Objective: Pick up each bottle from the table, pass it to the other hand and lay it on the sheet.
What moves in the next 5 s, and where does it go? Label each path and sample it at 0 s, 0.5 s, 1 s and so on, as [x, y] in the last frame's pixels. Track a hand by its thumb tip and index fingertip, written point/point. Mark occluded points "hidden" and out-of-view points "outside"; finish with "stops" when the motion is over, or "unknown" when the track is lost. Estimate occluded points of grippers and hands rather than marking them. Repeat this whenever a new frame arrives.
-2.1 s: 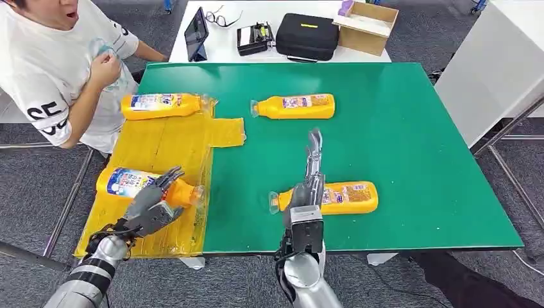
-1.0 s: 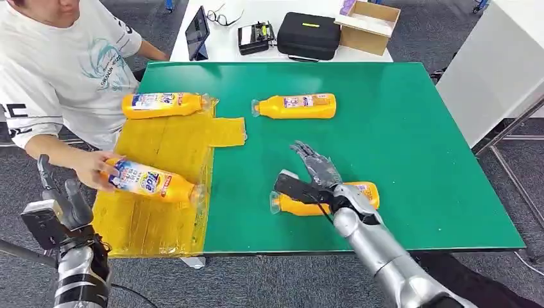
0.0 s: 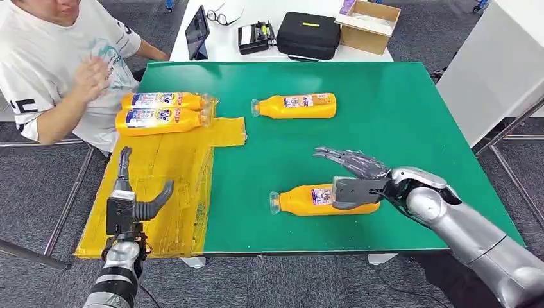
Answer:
orange detergent bottle: [326, 199] [326, 199] [326, 199] [329, 199] [335, 207] [341, 201] [342, 145] [359, 139] [319, 163] [264, 192] [217, 216]
left robot hand: [170, 181]/[128, 148] [179, 188]/[140, 152] [184, 191]/[146, 154] [184, 191]/[148, 155] [184, 191]/[148, 154] [187, 191]/[150, 153] [184, 195]/[146, 159] [192, 199]/[161, 159] [199, 209]/[177, 165] [205, 220]/[193, 173] [209, 230]/[204, 179]
right robot hand: [334, 204]/[314, 154] [328, 210]/[314, 172] [324, 212]/[312, 182] [327, 213]/[317, 183] [332, 218]/[326, 190] [337, 216]/[331, 184] [332, 171]/[355, 137] [344, 164]/[382, 135] [309, 188]/[339, 157] [262, 216]/[278, 181] [221, 239]/[228, 200]
person's hand: [99, 59]/[110, 68] [114, 54]/[122, 60] [118, 54]/[126, 58] [120, 55]/[127, 59] [120, 55]/[128, 59] [118, 54]/[126, 58] [109, 13]/[115, 17] outside outside outside [66, 14]/[85, 7]

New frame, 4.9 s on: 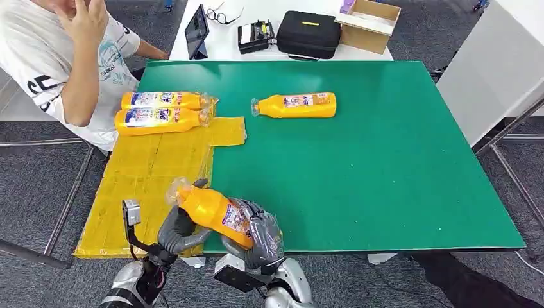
orange detergent bottle: [219, 215] [210, 217] [204, 222] [201, 215] [197, 208] [195, 200] [191, 186] [174, 157] [154, 141] [145, 157] [137, 172]
orange detergent bottle: [296, 106] [296, 106] [296, 106] [296, 106] [296, 106] [296, 106] [296, 106] [306, 118] [317, 169] [319, 198] [319, 197]
left robot hand: [210, 230]/[205, 180] [205, 231]/[201, 179] [202, 229]/[199, 175] [202, 220]/[196, 174] [201, 212]/[194, 173] [203, 202]/[193, 170] [199, 184]/[187, 157] [184, 167]/[172, 134] [174, 163]/[176, 126] [171, 178]/[181, 146] [164, 193]/[174, 164]
right robot hand: [224, 238]/[230, 200] [213, 240]/[218, 202] [206, 245]/[210, 206] [204, 237]/[209, 199] [203, 230]/[209, 191] [201, 223]/[209, 182] [205, 213]/[224, 158] [244, 203]/[271, 134] [267, 197]/[306, 123] [257, 186]/[311, 124] [245, 184]/[299, 131]
person's hand: [58, 9]/[78, 0] [97, 38]/[111, 33] [106, 48]/[113, 48] [107, 47]/[113, 47] [107, 46]/[114, 47] [104, 41]/[112, 41] [196, 75]/[207, 68] [273, 122]/[286, 112] [269, 177]/[288, 167] [273, 174]/[293, 168] [179, 84]/[190, 86]

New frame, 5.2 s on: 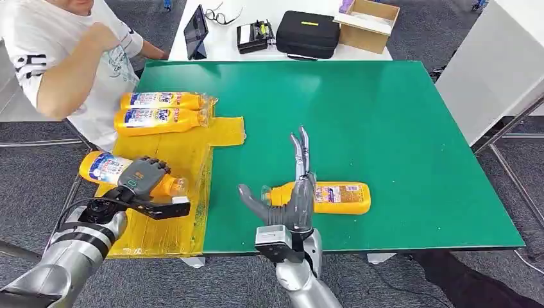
orange detergent bottle: [132, 174] [139, 184] [144, 194] [144, 194] [144, 194] [144, 194] [144, 194] [143, 195] [147, 168] [149, 145] [150, 144]
left robot hand: [160, 197]/[169, 168] [167, 202]/[178, 176] [174, 216]/[190, 177] [181, 219]/[190, 175] [165, 182]/[146, 147] [129, 154]/[80, 124] [179, 208]/[144, 170] [183, 214]/[153, 171] [184, 210]/[155, 168] stops
right robot hand: [241, 186]/[292, 134] [234, 192]/[280, 140] [225, 199]/[263, 146] [224, 203]/[259, 150] [222, 206]/[254, 153] [229, 206]/[256, 155] [266, 197]/[282, 152] [266, 196]/[280, 157] [269, 203]/[281, 167] [275, 208]/[285, 170] [286, 206]/[297, 168]
person's hand: [111, 38]/[117, 43] [104, 43]/[110, 44] [105, 44]/[112, 45] [107, 45]/[114, 45] [107, 43]/[114, 44] [104, 63]/[108, 66] [109, 148]/[101, 161] [119, 172]/[103, 193] [120, 150]/[110, 166] [111, 126]/[112, 145] [103, 83]/[109, 91]

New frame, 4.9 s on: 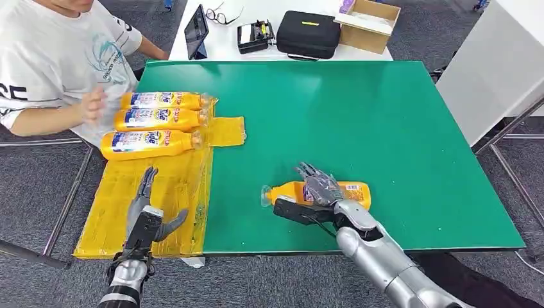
orange detergent bottle: [319, 197] [319, 197] [322, 193] [327, 191] [329, 161] [349, 139] [334, 156] [285, 186] [243, 210] [231, 213] [223, 215]
left robot hand: [186, 210]/[157, 169] [189, 212]/[162, 170] [190, 212]/[163, 170] [192, 211]/[165, 169] [203, 209]/[175, 167] [215, 205]/[189, 159] [221, 209]/[196, 163] [226, 220]/[202, 177] [228, 228]/[207, 186] [219, 223]/[209, 172] [215, 220]/[210, 165]
right robot hand: [285, 206]/[296, 168] [292, 207]/[300, 171] [301, 205]/[309, 174] [309, 204]/[316, 177] [315, 179]/[337, 146] [333, 160]/[373, 129] [318, 176]/[354, 145] [275, 206]/[298, 170] [238, 231]/[249, 189] [224, 234]/[234, 192] [216, 236]/[225, 193]
person's hand: [100, 87]/[105, 95] [115, 67]/[124, 71] [118, 65]/[128, 70] [118, 57]/[128, 63] [118, 48]/[126, 53] [128, 50]/[136, 55] [136, 52]/[144, 57] [139, 51]/[146, 56] [140, 50]/[148, 56] [134, 51]/[142, 57] [129, 53]/[138, 59]

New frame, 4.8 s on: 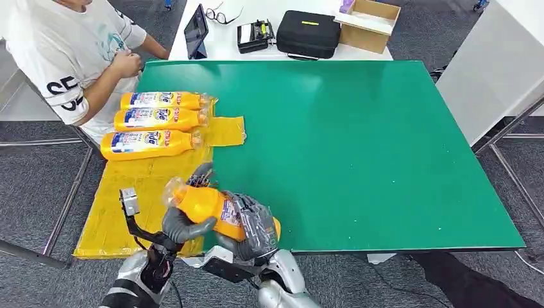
orange detergent bottle: [224, 214] [223, 215] [222, 216] [221, 216] [218, 217] [214, 219] [213, 211] [198, 189] [153, 155] [113, 132] [116, 146]
left robot hand: [214, 220]/[210, 164] [216, 221]/[211, 166] [218, 223]/[212, 167] [219, 224]/[213, 171] [217, 224]/[211, 178] [210, 220]/[204, 190] [215, 214]/[206, 182] [205, 190]/[195, 163] [173, 166]/[169, 138] [154, 163]/[157, 126] [152, 171]/[158, 142]
right robot hand: [216, 236]/[225, 193] [216, 237]/[224, 194] [216, 239]/[222, 195] [214, 240]/[220, 194] [212, 240]/[216, 194] [208, 242]/[210, 196] [213, 236]/[216, 188] [221, 216]/[234, 163] [234, 195]/[256, 138] [248, 191]/[267, 132] [253, 191]/[273, 132]

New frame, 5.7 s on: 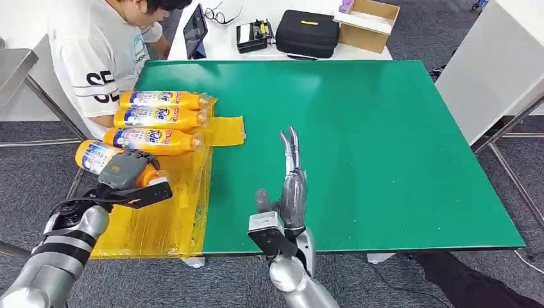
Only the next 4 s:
orange detergent bottle: [120, 166] [119, 170] [133, 169] [147, 168] [151, 171] [150, 182] [148, 188] stops
left robot hand: [149, 183]/[159, 163] [148, 187]/[158, 167] [161, 188]/[172, 168] [174, 191]/[186, 170] [178, 199]/[193, 172] [183, 213]/[198, 175] [181, 205]/[187, 162] [175, 183]/[165, 137] [169, 160]/[144, 112]
right robot hand: [261, 191]/[281, 132] [259, 192]/[279, 135] [256, 194]/[275, 140] [256, 195]/[274, 143] [255, 195]/[273, 145] [254, 196]/[271, 147] [250, 197]/[267, 148] [246, 199]/[261, 151] [241, 200]/[255, 153]

